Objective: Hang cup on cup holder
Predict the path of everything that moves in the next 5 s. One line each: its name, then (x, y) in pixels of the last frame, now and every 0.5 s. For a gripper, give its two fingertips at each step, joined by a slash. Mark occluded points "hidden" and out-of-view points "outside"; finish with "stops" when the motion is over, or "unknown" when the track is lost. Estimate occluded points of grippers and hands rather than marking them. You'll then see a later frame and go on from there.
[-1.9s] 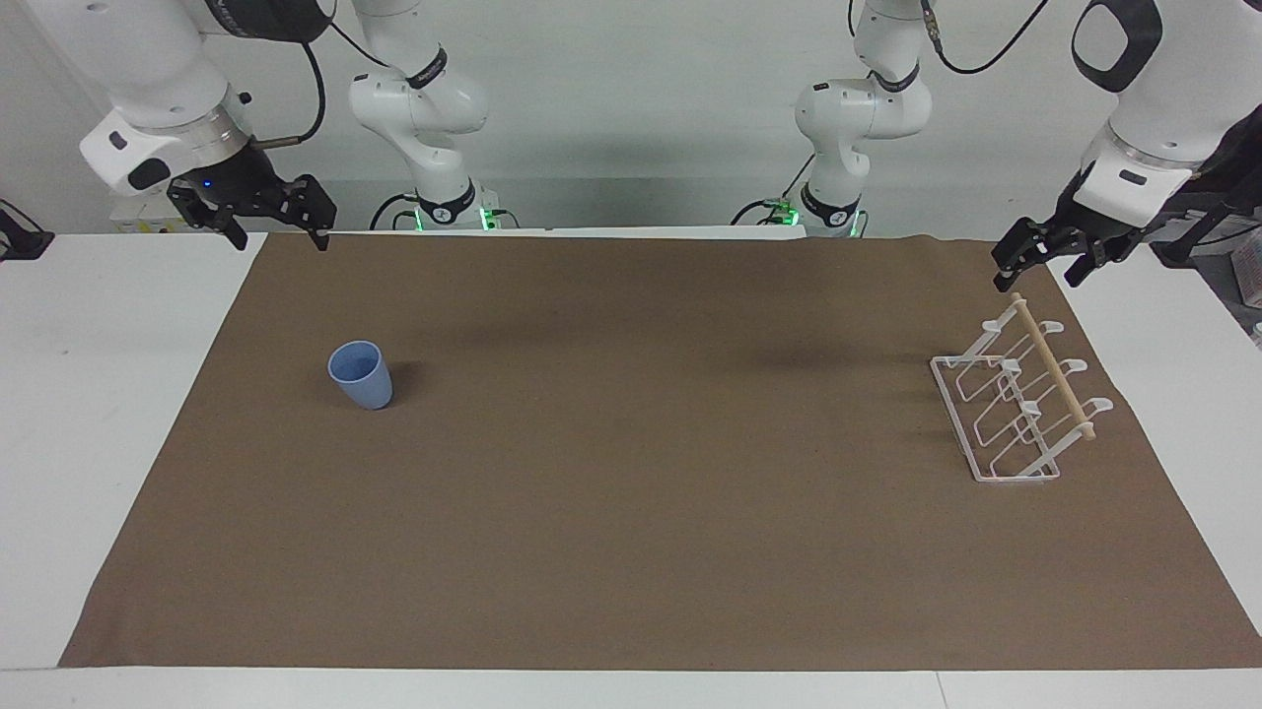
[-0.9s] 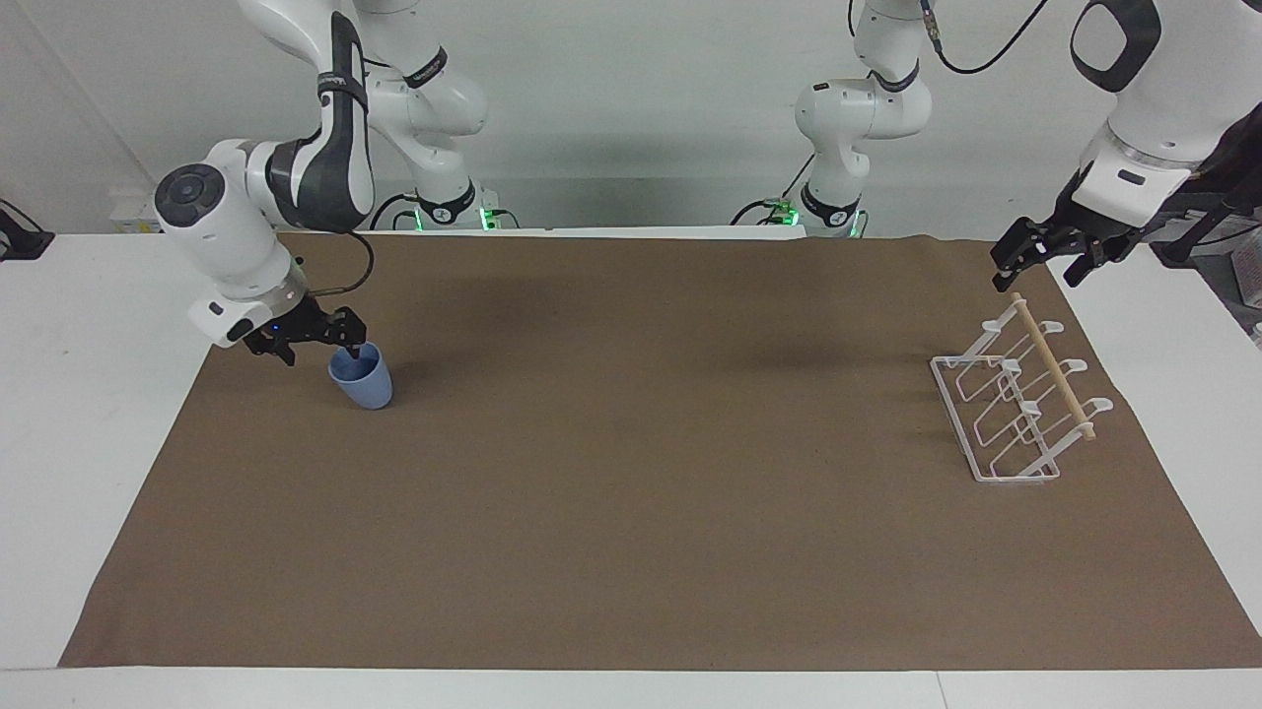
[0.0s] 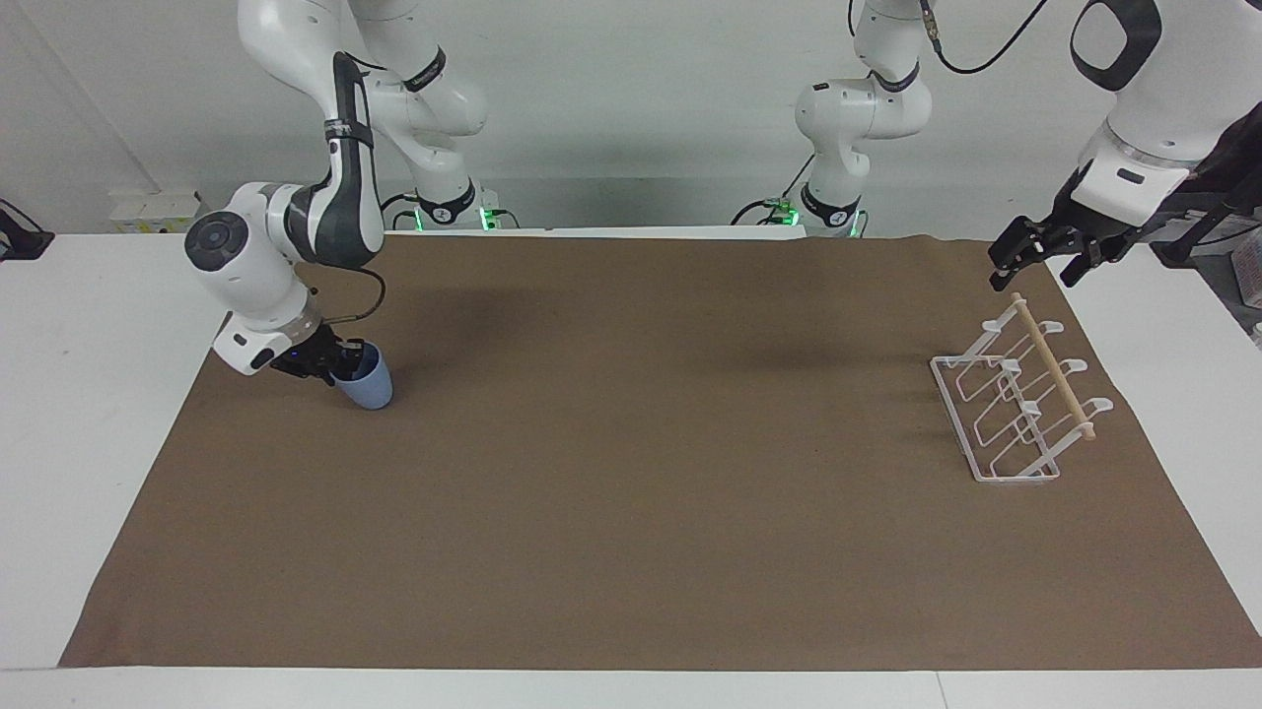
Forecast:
blue cup: (363, 376) (381, 355) (519, 316) (663, 291) (735, 293) (739, 299) stops
robot's left gripper: (1001, 284)/(1066, 279) (1001, 283)/(1066, 279) (1007, 283)/(1072, 278) (999, 275)/(1061, 268) (896, 291)/(932, 265) (828, 320)/(828, 281) (785, 318)/(775, 276) (771, 328)/(758, 285) (748, 337)/(736, 295) stops
robot's right gripper: (334, 382)/(350, 380) (364, 360)/(367, 360) (515, 326)/(517, 325) (660, 303)/(661, 302) (719, 299)/(721, 298) (723, 305)/(724, 304) (722, 305)/(724, 304) (722, 305)/(724, 304) (722, 305)/(723, 305) (721, 307)/(722, 306) (711, 322)/(726, 315)

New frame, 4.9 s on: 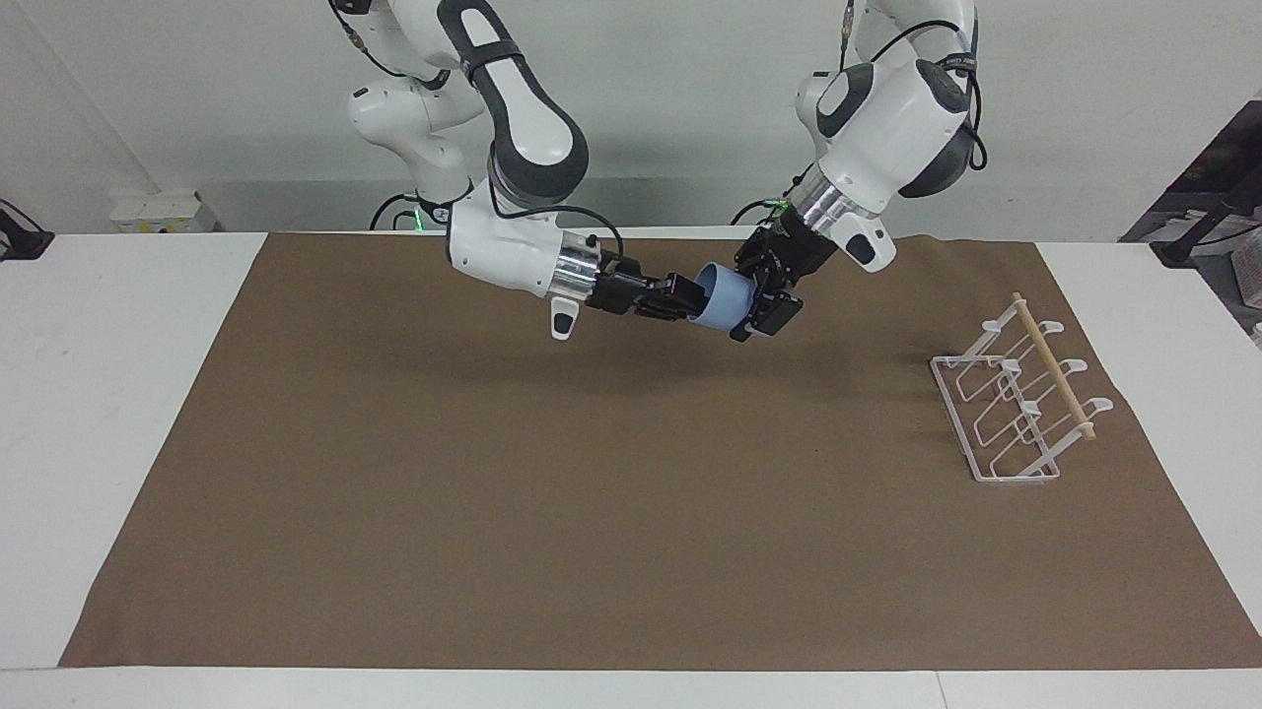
blue cup: (735, 299) (774, 316) (903, 336) (1010, 357) (1068, 389) (1062, 400) (1052, 403) (1039, 413) (1011, 427) stops
robot's left gripper: (739, 337)/(729, 301) (776, 350)/(766, 313) (910, 364)/(901, 326) (1042, 381)/(1024, 342) (1099, 416)/(1086, 372) (1090, 426)/(1079, 381) (1075, 427)/(1063, 384) (1071, 434)/(1060, 391) (1067, 439)/(1055, 386) (1078, 436)/(1063, 379) (1078, 401)/(1066, 342)
robot's right gripper: (715, 316)/(725, 312) (649, 327)/(679, 309) (463, 353)/(516, 338) (334, 330)/(400, 325) (236, 253)/(312, 259) (226, 256)/(296, 262) stops

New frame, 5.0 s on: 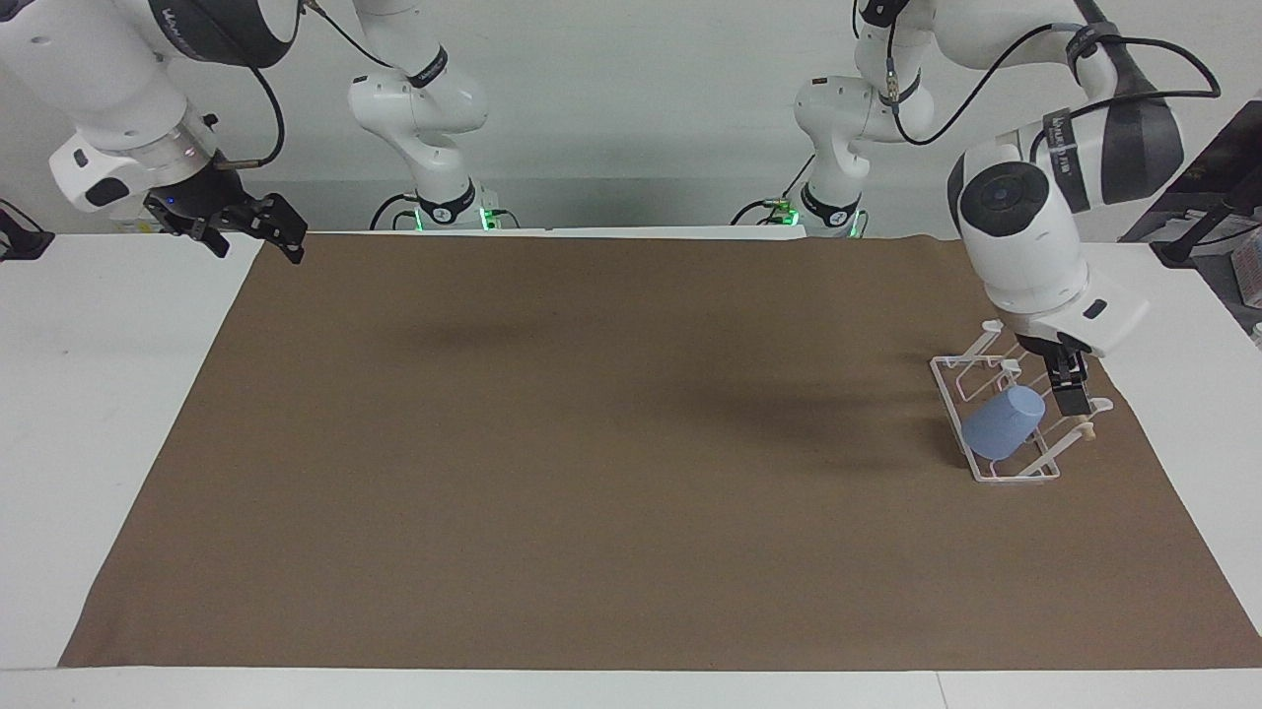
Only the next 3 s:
robot's left gripper: (1082, 404)/(1069, 344) (1028, 367)/(1035, 314) (983, 346)/(1029, 315) (993, 314)/(1060, 310) (1004, 304)/(1073, 301) (1002, 308)/(1068, 301) (988, 305)/(1054, 298)

